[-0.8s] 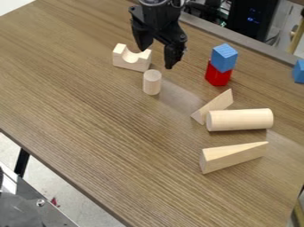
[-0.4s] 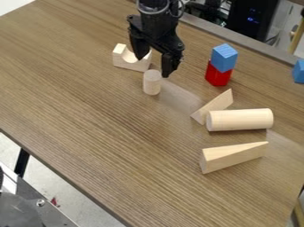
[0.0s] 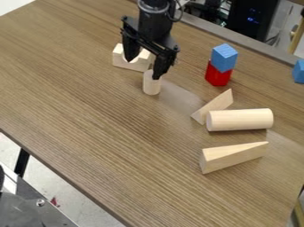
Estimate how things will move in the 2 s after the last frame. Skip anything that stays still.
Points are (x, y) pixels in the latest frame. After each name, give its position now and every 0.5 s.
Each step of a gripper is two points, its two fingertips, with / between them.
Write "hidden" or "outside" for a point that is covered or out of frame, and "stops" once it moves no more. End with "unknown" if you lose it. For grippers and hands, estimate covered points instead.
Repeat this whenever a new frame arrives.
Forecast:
black robot gripper: (129, 61)/(155, 79) (133, 61)/(160, 79) (138, 44)/(166, 62) (137, 50)/(162, 68) (133, 61)/(158, 80)

